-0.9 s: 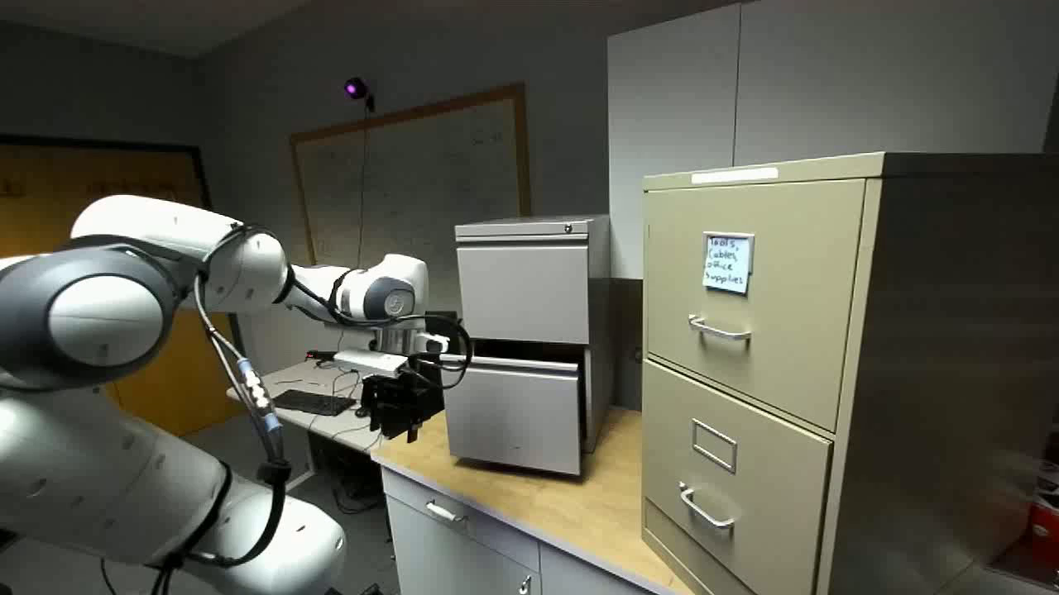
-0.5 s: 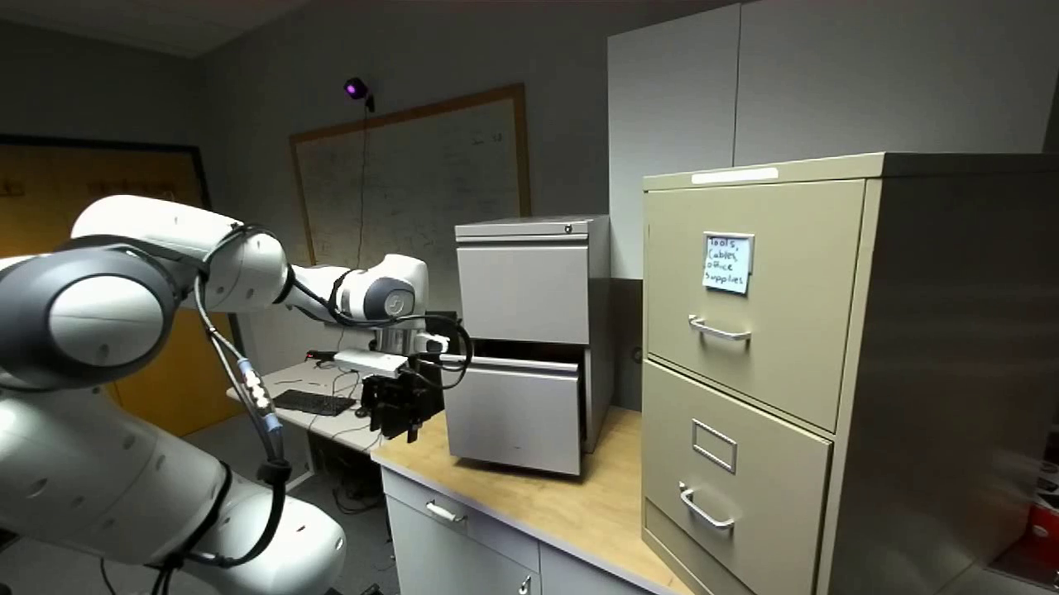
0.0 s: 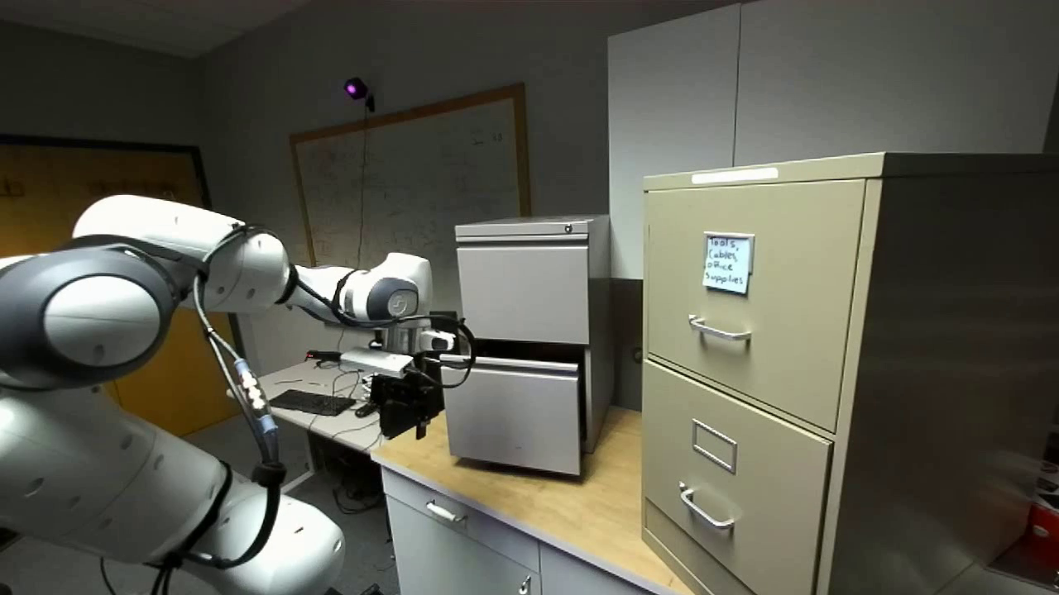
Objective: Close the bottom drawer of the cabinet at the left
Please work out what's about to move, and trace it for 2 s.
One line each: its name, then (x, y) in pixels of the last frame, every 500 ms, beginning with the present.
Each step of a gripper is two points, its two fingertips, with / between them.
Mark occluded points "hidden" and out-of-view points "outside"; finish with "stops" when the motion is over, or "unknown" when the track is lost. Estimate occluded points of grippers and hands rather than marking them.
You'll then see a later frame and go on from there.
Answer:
robot gripper: (420, 438)/(387, 438) (481, 421)/(457, 412) (520, 403)/(496, 402) (549, 388)/(526, 396) (559, 378)/(538, 393)

